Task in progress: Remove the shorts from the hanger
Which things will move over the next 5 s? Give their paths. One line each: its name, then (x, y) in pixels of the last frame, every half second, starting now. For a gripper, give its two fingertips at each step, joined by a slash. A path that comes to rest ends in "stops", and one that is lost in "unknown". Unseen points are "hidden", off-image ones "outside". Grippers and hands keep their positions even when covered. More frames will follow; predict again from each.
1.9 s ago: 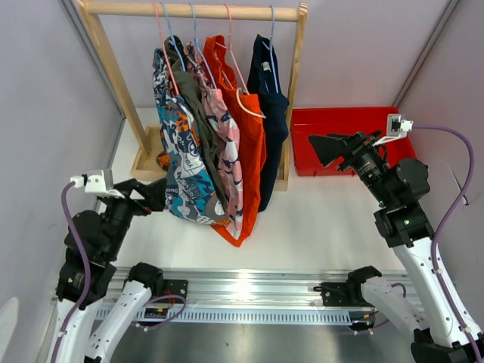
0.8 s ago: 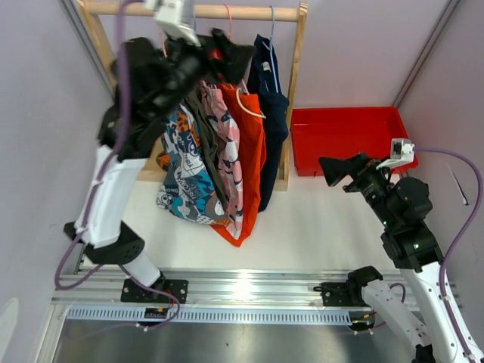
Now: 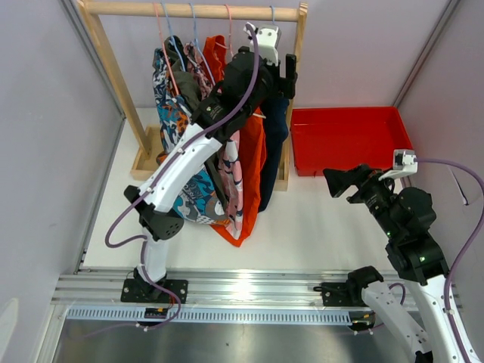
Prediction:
navy shorts: (268, 121) (270, 121) (272, 120) (260, 107) (256, 102) (256, 107) (251, 117) (252, 133) (252, 145) (276, 170) (336, 166)
light blue wire hanger: (271, 64) (276, 64) (278, 64) (261, 59) (255, 57) (253, 63) (247, 72) (243, 80) (238, 91) (223, 147) (207, 196)
orange shorts: (238, 144) (237, 143) (235, 143) (231, 145) (230, 145) (230, 145) (229, 146) (228, 146) (228, 146) (231, 145) (234, 144)
robot's left gripper: (267, 71)/(296, 76) (271, 75)/(286, 77) (278, 76)/(278, 76) (262, 63)/(262, 63) (257, 59)/(257, 59) (259, 69)/(259, 69) (254, 73)/(254, 73) (249, 81)/(249, 81) (246, 84)/(246, 84) (224, 158)/(224, 158) (206, 197)/(206, 197)
robot's right gripper: (325, 168)/(348, 170) (324, 173)/(348, 175) (321, 174)/(345, 176) (313, 163)/(336, 163) (244, 160)/(267, 146) (221, 158)/(249, 144) (222, 160)/(222, 160) (223, 211)/(223, 211) (224, 219)/(225, 218) (275, 152)/(275, 152) (361, 88)/(361, 88)

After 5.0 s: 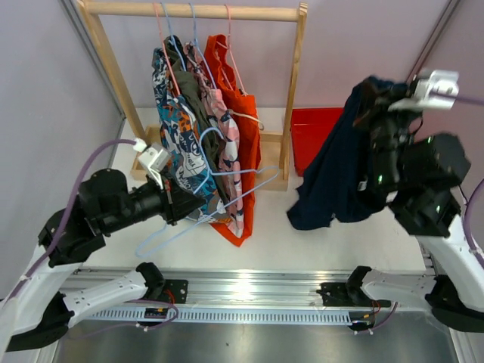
navy shorts: (344, 163) (364, 103) (347, 121) (338, 134) stops
light blue wire hanger: (206, 198) (207, 200) (229, 180) (259, 114) (250, 118) (228, 117) (262, 86) (275, 65) (287, 64) (290, 74) (290, 76)
robot's left gripper: (207, 199)/(207, 199) (208, 201)/(208, 201) (231, 183)/(231, 183) (256, 115)/(256, 115) (244, 111)/(244, 111) (218, 116)/(218, 116) (260, 82)/(260, 82) (273, 64)/(273, 64) (287, 67)/(287, 67) (279, 82)/(305, 87) (222, 53)/(254, 54)
robot's right gripper: (366, 79)/(367, 79) (401, 17)/(401, 17) (369, 78)/(369, 79) (343, 121)/(364, 132) (341, 138)/(361, 149) (335, 142)/(355, 153) (333, 150)/(354, 161) (328, 157)/(349, 166) (318, 163)/(339, 170) (314, 164)/(335, 171) (310, 167)/(331, 173)

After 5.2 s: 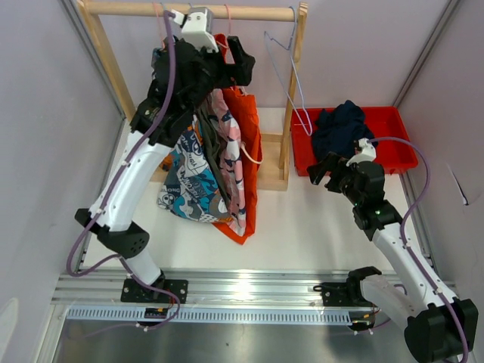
orange shorts: (237, 144) (237, 143) (239, 141) (237, 131) (234, 120) (242, 118) (233, 127) (239, 143) (241, 166) (274, 175) (321, 162)
pink wire hanger: (231, 67) (231, 67) (232, 66) (239, 65) (236, 60) (243, 70) (228, 79) (222, 97) (215, 125) (204, 152) (199, 155)
pink patterned shorts: (223, 140) (225, 139) (228, 138) (223, 139) (214, 140) (215, 140) (212, 139) (212, 138) (216, 138) (219, 138) (221, 138)
robot's left gripper: (221, 60)/(253, 59) (233, 71)/(261, 70) (242, 75)/(249, 75) (243, 75)/(243, 75) (245, 65)/(245, 65) (254, 84)/(254, 84) (234, 92)/(234, 92) (231, 93)/(231, 93) (227, 119)/(227, 119) (197, 176)/(197, 176) (200, 164)/(200, 164)
robot's right gripper: (309, 168)/(331, 173) (311, 170)/(334, 176) (311, 172)/(334, 177) (310, 173)/(333, 178) (273, 154)/(296, 145) (204, 183)/(231, 165) (208, 169)/(212, 167) (201, 226)/(201, 226) (210, 222)/(210, 222) (272, 162)/(272, 162) (363, 123)/(363, 123)

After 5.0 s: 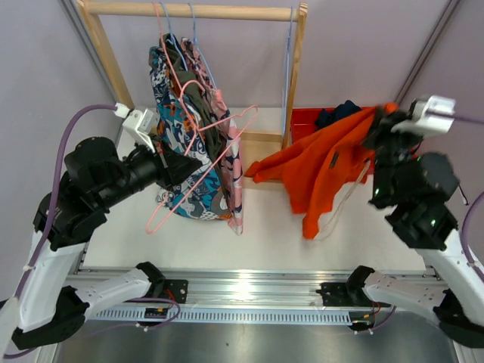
orange shorts: (325, 160) (353, 138) (347, 146) (353, 144) stops
pink wire hanger: (199, 155) (215, 133) (226, 94) (239, 66) (247, 64) (244, 70) (250, 71) stops
pink patterned shorts: (222, 138) (222, 138) (222, 138) (222, 137) (224, 137) (225, 137) (225, 137) (225, 137) (225, 137) (225, 138) (211, 122)
light blue wire hanger: (201, 67) (201, 67) (201, 67) (201, 67) (201, 67) (201, 67) (201, 67) (201, 67) (204, 67) (210, 67) (208, 60)
olive green shorts: (200, 121) (200, 121) (200, 121) (201, 121) (202, 121) (202, 121) (202, 121) (202, 121) (201, 121) (200, 121) (185, 128)
robot's left gripper: (203, 162)/(203, 162) (216, 149)/(216, 149) (229, 95)/(229, 95) (245, 68)/(245, 68) (258, 65)/(261, 65) (233, 57)/(260, 55) (201, 58)/(230, 54) (204, 73)/(232, 68) (215, 73)/(231, 70) (218, 77)/(218, 77) (216, 60)/(216, 60)
robot's right gripper: (380, 105)/(380, 105) (419, 25)/(419, 25) (345, 113)/(367, 122) (341, 130)/(362, 139) (315, 155)/(337, 162) (305, 157)/(328, 162) (307, 162)/(330, 167) (310, 166)/(334, 171) (310, 169)/(334, 174) (309, 171)/(333, 176) (303, 153)/(328, 152)

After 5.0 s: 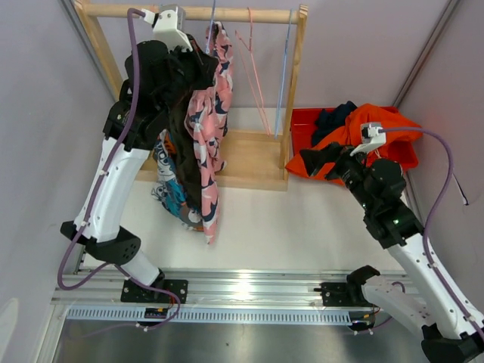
pink patterned shorts: (209, 121) (211, 127) (210, 130) (204, 157) (210, 168) (221, 177) (254, 189) (327, 170) (366, 128) (334, 117) (325, 118)
light blue wire hanger: (208, 59) (208, 62) (201, 68) (197, 83) (193, 102) (181, 125) (172, 140) (183, 133) (187, 127) (193, 122) (199, 90)
robot's left gripper: (217, 60)/(217, 60) (222, 69)/(222, 69) (210, 72)/(210, 72) (204, 86)/(204, 86) (200, 86)/(200, 86) (183, 138)/(183, 138) (170, 138)/(170, 138) (181, 137)/(181, 137) (190, 129)/(190, 129) (192, 125)/(192, 125) (199, 92)/(199, 92)
robot's right gripper: (302, 150)/(326, 148) (222, 163)/(248, 146) (190, 164)/(203, 156) (182, 212)/(182, 212) (187, 225)/(187, 225) (218, 145)/(218, 145) (252, 189)/(252, 189) (372, 91)/(372, 91) outside (371, 62)/(371, 62) (315, 118)/(336, 124)

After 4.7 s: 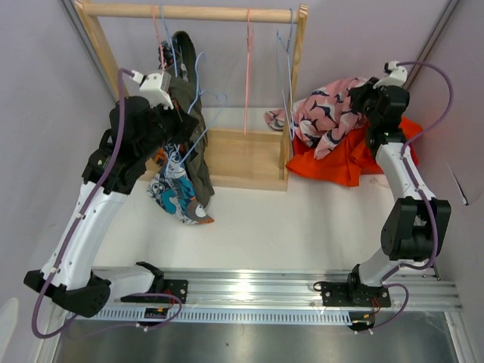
pink patterned shorts: (324, 115) (327, 121) (328, 121) (328, 122) (328, 122) (328, 123) (328, 123) (328, 123) (328, 123) (329, 124) (332, 125)
light blue wire hanger: (196, 119) (202, 63) (229, 64) (234, 66) (234, 67) (232, 67) (232, 67) (234, 67) (238, 67) (252, 68) (250, 70)
olive green shorts: (190, 125) (190, 125) (191, 123) (191, 123) (191, 123) (191, 123) (192, 122) (194, 118) (200, 114) (214, 123) (219, 138)
light blue wire hanger: (172, 64) (172, 64) (172, 64) (172, 64) (172, 64) (172, 64) (173, 63) (179, 59) (191, 57) (203, 64) (204, 80)
robot's left gripper: (197, 120)/(197, 120) (204, 64)/(204, 64) (228, 68)/(233, 67) (191, 56)/(210, 54) (179, 56)/(198, 54) (176, 59)/(194, 56) (172, 60)/(189, 57) (184, 58)/(184, 58) (195, 57)/(195, 57) (204, 68)/(204, 68) (203, 83)/(203, 83)
robot's right gripper: (352, 90)/(352, 90) (310, 151)/(331, 157) (308, 165)/(331, 170) (303, 173)/(326, 176) (307, 177)/(330, 181) (307, 179)/(331, 183) (308, 180)/(332, 183) (308, 182)/(332, 185) (293, 166)/(318, 165) (205, 183)/(231, 162) (164, 180)/(192, 156)

